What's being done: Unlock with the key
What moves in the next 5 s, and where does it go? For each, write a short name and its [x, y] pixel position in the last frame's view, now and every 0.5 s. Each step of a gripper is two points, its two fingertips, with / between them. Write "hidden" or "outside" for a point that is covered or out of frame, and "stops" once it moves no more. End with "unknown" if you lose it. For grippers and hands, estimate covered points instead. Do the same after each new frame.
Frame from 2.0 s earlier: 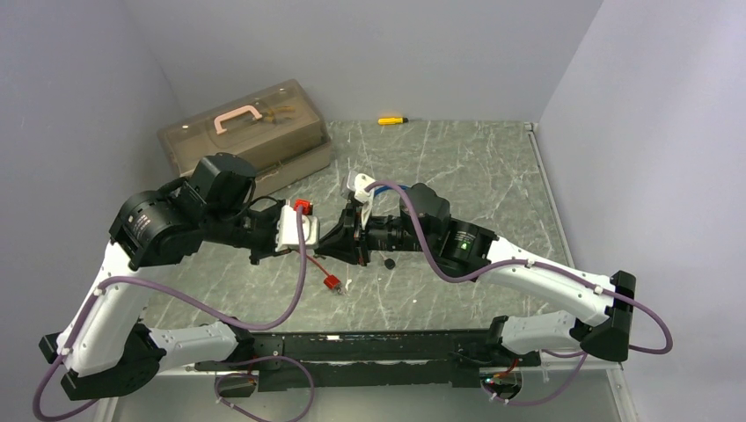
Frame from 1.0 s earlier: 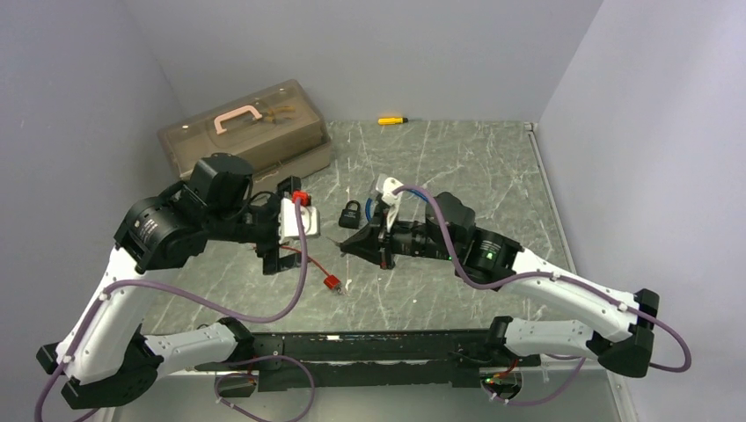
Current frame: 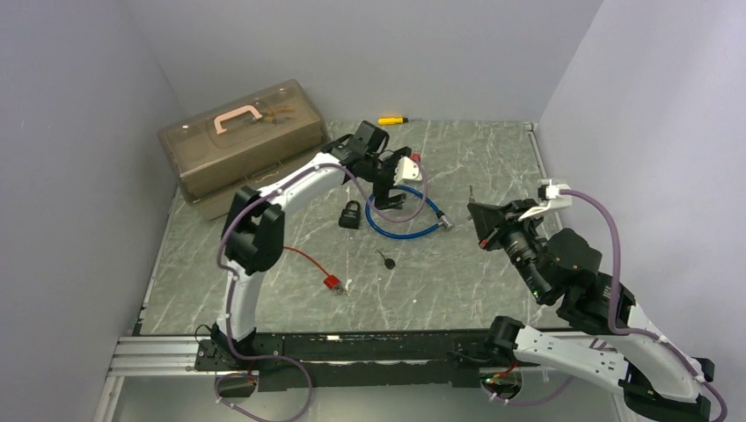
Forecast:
blue cable lock: [404, 212] [404, 212] [408, 218] [409, 227] [409, 233] [405, 237] [395, 240] [376, 250] [358, 262] [352, 266] [352, 269]
red cable padlock: [312, 266] [312, 266] [312, 266] [312, 266] [312, 266] [312, 266] [312, 266] [310, 267] [306, 271] [302, 275] [301, 276]
robot's left gripper: [407, 179]/[403, 209] [434, 189]/[428, 217] [446, 211]/[432, 235] [444, 230]/[426, 253] [457, 236]/[437, 259] [448, 258]/[438, 267] [446, 258]/[440, 265] [433, 241]/[429, 248] [404, 257]/[401, 265] [390, 240]/[383, 265] [388, 243]/[383, 258]
robot's right gripper: [470, 202]/[471, 202] [476, 201]/[476, 201] [475, 201]/[476, 201] [477, 202]/[478, 202] [478, 202]/[478, 202] [482, 202]/[483, 202] [485, 200]/[486, 200] [477, 200]/[477, 200] [469, 200]/[470, 200] stops

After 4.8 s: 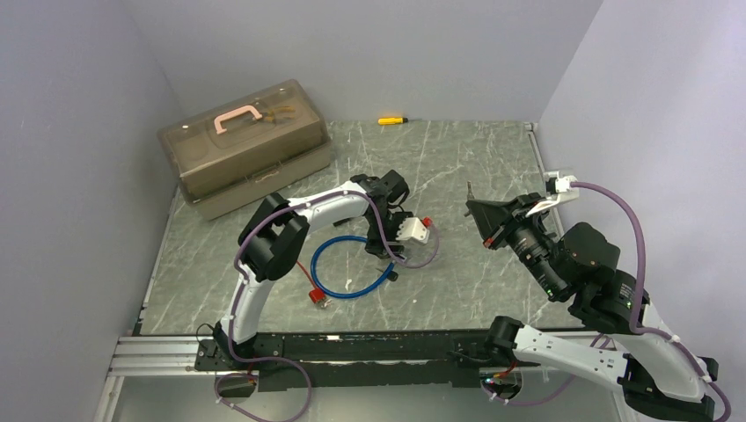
blue cable lock: [352, 266] [353, 276] [329, 266] [298, 253] [268, 239] [266, 240] [269, 239] stops
small key set on a ring: [469, 197] [471, 195] [435, 206] [392, 221] [348, 235] [343, 243] [340, 248] [333, 246] stops
robot's left gripper: [390, 239]/[383, 259] [383, 254]/[383, 255] [370, 229]/[370, 229] [305, 206]/[305, 206] [277, 215]/[277, 215] [280, 219]/[280, 219] stops
robot's right gripper: [469, 199]/[469, 199] [471, 197]/[471, 196] [456, 176]/[456, 176] [394, 186]/[395, 185] [347, 235]/[347, 234] [346, 244]/[346, 243] [342, 249]/[342, 249] [334, 246]/[335, 246] [333, 242]/[333, 242] [334, 240]/[335, 240] [336, 247]/[336, 246]

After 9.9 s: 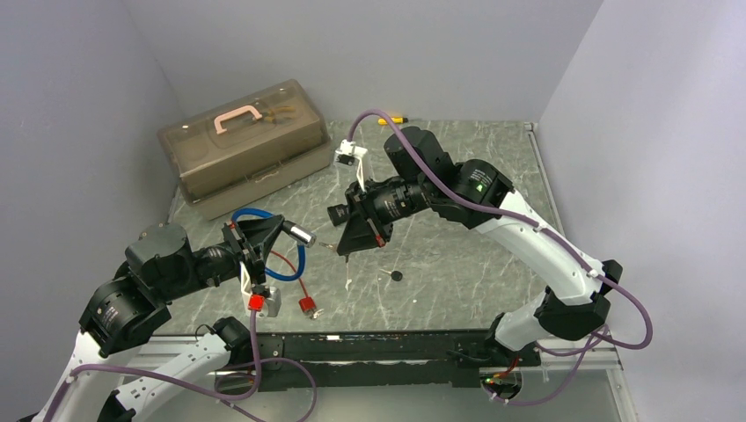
blue cable lock: [270, 242] [269, 242] [269, 242] [265, 242] [260, 241] [257, 238] [252, 238] [247, 238] [260, 244] [264, 244] [268, 245]
small key set on a ring: [337, 251] [331, 247] [331, 247] [329, 247] [327, 247] [324, 245] [321, 246] [319, 247] [322, 248] [327, 246] [329, 248]
robot's right gripper: [338, 249]/[339, 249] [333, 247]/[334, 247] [333, 247]/[333, 247] [333, 246]/[333, 246] [328, 245]/[329, 245] [325, 243]/[326, 243] [323, 244]/[323, 244] [319, 245]/[319, 245] [324, 248]/[324, 247] [326, 246]/[327, 246] [334, 245]/[334, 245]

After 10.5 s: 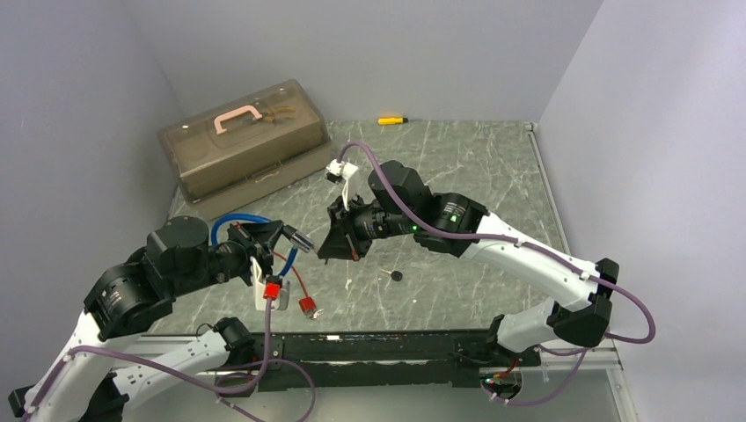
blue cable lock: [256, 246] [276, 257] [288, 263] [287, 259] [292, 252] [292, 265] [290, 274] stops
small key set on a ring: [319, 254] [328, 263] [336, 265] hidden [344, 259] hidden hidden hidden hidden [345, 270] [344, 267]
robot's left gripper: [285, 229]/[285, 229] [301, 244]/[301, 244] [303, 240]/[303, 241] [304, 235]/[304, 235] [302, 219]/[302, 256] [299, 218]/[306, 263] [314, 252]/[311, 285] [314, 264]/[314, 266] [311, 262]/[311, 265] stops
robot's right gripper: [318, 251]/[319, 250] [326, 229]/[342, 204] [314, 254]/[328, 228] [313, 258]/[321, 244] [322, 250]/[326, 241] [322, 274]/[324, 263] [322, 277]/[324, 265] [324, 276]/[327, 263] [358, 242]/[364, 220] [336, 262]/[340, 247] [341, 259]/[344, 246]

